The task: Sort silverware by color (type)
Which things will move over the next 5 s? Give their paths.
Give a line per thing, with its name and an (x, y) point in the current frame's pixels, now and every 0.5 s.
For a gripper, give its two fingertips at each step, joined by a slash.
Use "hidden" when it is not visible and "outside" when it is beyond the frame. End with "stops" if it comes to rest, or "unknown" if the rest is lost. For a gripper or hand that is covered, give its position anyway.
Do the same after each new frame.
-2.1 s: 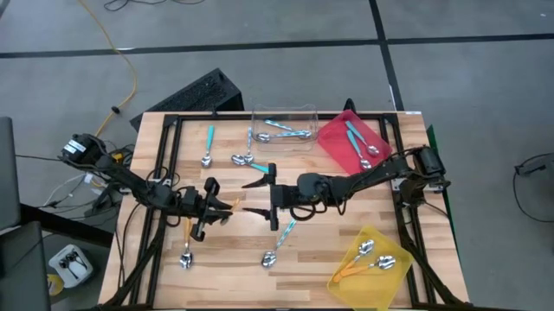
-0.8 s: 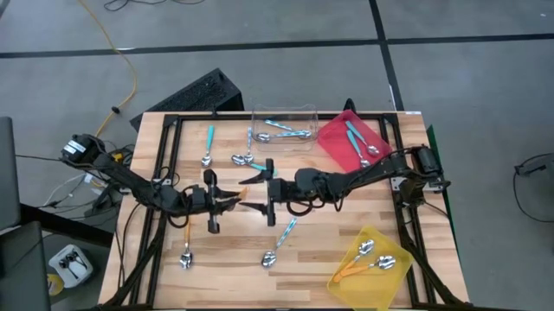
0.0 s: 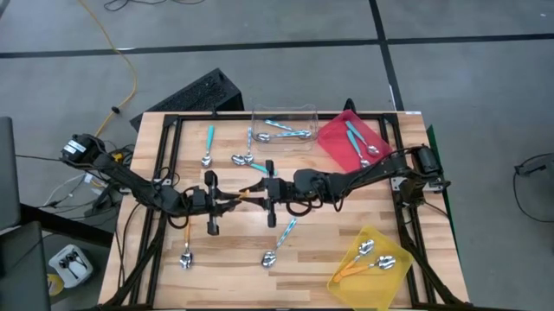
orange-handled spoon: (239, 200) (251, 194) (300, 193) (341, 228) (357, 257) hidden hidden (365, 273) stops
robot's right gripper: (240, 197)/(240, 191) (251, 192)/(251, 186) (297, 190)/(298, 184) (340, 219)/(340, 214) (352, 262)/(352, 257) (358, 262)/(357, 256) (362, 271)/(360, 266) (358, 277)/(355, 272) (353, 281)/(350, 276) stops

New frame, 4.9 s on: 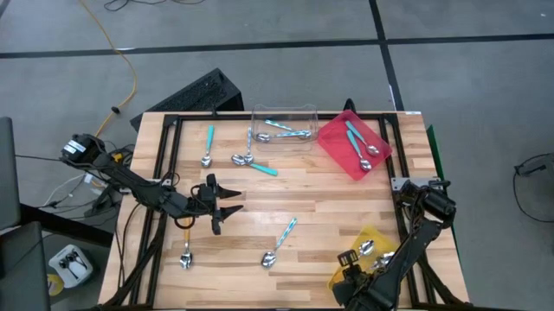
robot's left gripper: (241, 194)/(243, 206) (241, 194)/(243, 206) (241, 194)/(243, 206) (241, 194)/(243, 206) (241, 194)/(243, 205) (242, 194)/(244, 204) (232, 162)/(238, 170) (209, 141)/(217, 146) (203, 130)/(211, 132) (201, 133)/(210, 135) (203, 142)/(212, 145)
robot's right gripper: (350, 280)/(348, 275) (348, 280)/(346, 275) (346, 281)/(344, 276) (345, 280)/(343, 273) (350, 281)/(346, 269) (346, 273)/(343, 262) (321, 251)/(318, 240) (315, 248)/(313, 237) (313, 251)/(311, 240) stops

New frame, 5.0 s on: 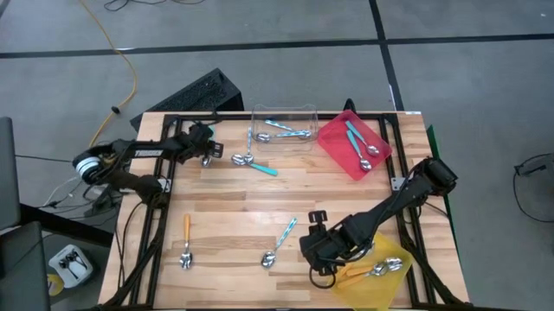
teal-handled spoon: (209, 147) (209, 145) (209, 145) (217, 141) (216, 155) (215, 170) (215, 185) (218, 196) (227, 199) (235, 199) (237, 199)
robot's left gripper: (203, 142)/(212, 145) (207, 146)/(211, 147) (211, 147)/(212, 148) (220, 140)/(221, 140) (218, 146)/(218, 146) (221, 170)/(221, 171) (218, 185)/(218, 186) (219, 199)/(219, 201) (228, 198)/(228, 200) (239, 198)/(239, 200) (240, 199)/(240, 201)
robot's right gripper: (310, 249)/(308, 238) (310, 249)/(308, 238) (309, 250)/(308, 239) (306, 253)/(305, 241) (297, 255)/(295, 243) (276, 239)/(274, 228) (252, 221)/(250, 211) (275, 207)/(272, 196) (314, 181)/(313, 171) (273, 202)/(272, 185) (245, 208)/(244, 187)

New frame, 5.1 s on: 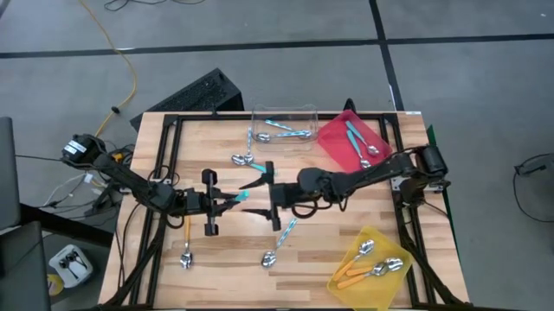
teal-handled spoon: (237, 200) (238, 200) (238, 200) (249, 192) (267, 178) (318, 153) (355, 131) (354, 132) (351, 137) stops
robot's left gripper: (240, 199)/(240, 201) (240, 199)/(240, 201) (240, 199)/(240, 201) (240, 192)/(241, 201) (244, 188)/(245, 202) (239, 186)/(241, 200) (239, 187)/(240, 200) (238, 187)/(240, 200) (237, 188)/(239, 201) (236, 183)/(239, 196) (236, 183)/(239, 196)
robot's right gripper: (242, 211)/(240, 190) (236, 211)/(234, 192) (236, 200)/(235, 194) (236, 201)/(236, 195) (255, 185)/(255, 179) (312, 145)/(314, 141) (339, 124)/(342, 121) (346, 127)/(349, 124) (345, 135)/(348, 133) (348, 138)/(350, 136) (343, 138)/(345, 136)

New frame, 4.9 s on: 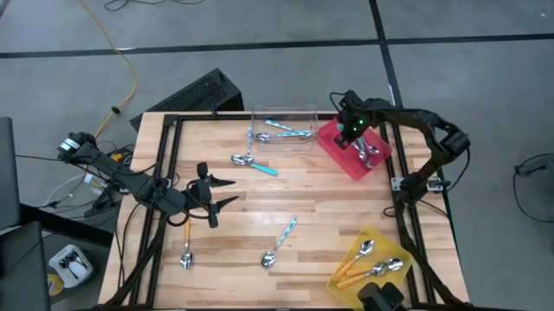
blue-and-white patterned spoon: (280, 243) (280, 243) (280, 243) (280, 243) (280, 243) (280, 243) (280, 243) (280, 243) (278, 241) (276, 240) (272, 234)
robot's left gripper: (236, 183)/(239, 196) (236, 183)/(239, 196) (235, 183)/(238, 196) (233, 182)/(236, 194) (243, 182)/(245, 193) (268, 206)/(267, 218) (277, 217)/(279, 228) (287, 226)/(290, 237) (281, 225)/(285, 235) (279, 226)/(283, 233) (282, 229)/(282, 229)
robot's right gripper: (344, 139)/(346, 137) (339, 135)/(343, 132) (339, 134)/(343, 131) (335, 130)/(338, 127) (329, 133)/(331, 128) (334, 167)/(335, 161) (333, 189)/(334, 182) (330, 200)/(332, 193) (332, 207)/(333, 200) stops

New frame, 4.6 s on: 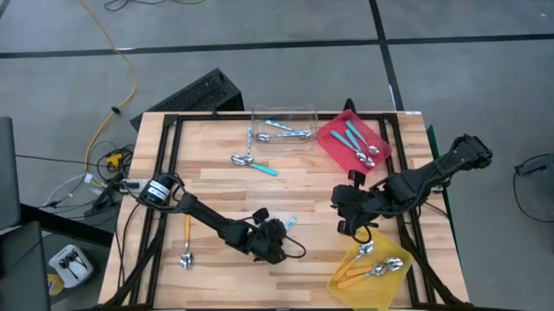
blue-and-white patterned spoon: (276, 239) (271, 233) (267, 226) (264, 224) (265, 234) (260, 239) (255, 239) (253, 241) (252, 243) (255, 244) (258, 242)
robot's left gripper: (280, 227)/(282, 232) (282, 228)/(282, 229) (272, 226)/(273, 227) (268, 219)/(268, 220) (271, 235)/(271, 236) (264, 241)/(264, 242) (258, 241)/(258, 242) (256, 244)/(256, 245) stops
robot's right gripper: (331, 207)/(333, 200) (333, 205)/(335, 198) (333, 205)/(335, 199) (309, 207)/(310, 199) (303, 222)/(303, 213) (303, 219)/(303, 211) (303, 219)/(303, 210) (300, 219)/(299, 206) (286, 224)/(286, 208) (269, 226)/(270, 209) (263, 234)/(263, 217)

